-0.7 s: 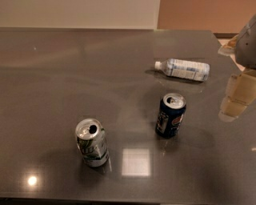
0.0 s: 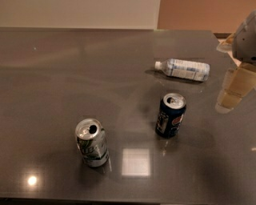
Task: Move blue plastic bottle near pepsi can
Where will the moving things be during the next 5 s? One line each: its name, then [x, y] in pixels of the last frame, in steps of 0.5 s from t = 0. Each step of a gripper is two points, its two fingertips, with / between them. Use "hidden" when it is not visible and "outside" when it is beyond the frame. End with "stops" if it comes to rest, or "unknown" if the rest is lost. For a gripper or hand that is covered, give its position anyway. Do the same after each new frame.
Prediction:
clear plastic bottle with blue label: [184, 70] [184, 70] [184, 70] [184, 70] [184, 70] [184, 70] [184, 69] [184, 69] [184, 68] [184, 70] [184, 81]
robot gripper: [222, 110]/[219, 48] [217, 98]/[215, 44] [213, 86]/[212, 40] [208, 84]/[207, 43] [202, 83]/[203, 46] [199, 83]/[200, 50] [198, 81]/[198, 53] [197, 78]/[196, 56] [197, 74]/[195, 58] [198, 76]/[195, 59] [199, 89]/[194, 70]

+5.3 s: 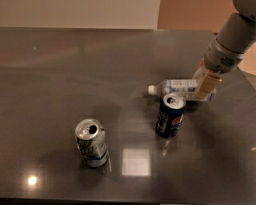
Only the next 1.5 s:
clear plastic bottle with blue label: [184, 90] [180, 100] [178, 103] [178, 101]
robot gripper: [198, 99]/[194, 79] [195, 108]/[191, 89] [194, 112]/[190, 92] [193, 110]/[189, 90]

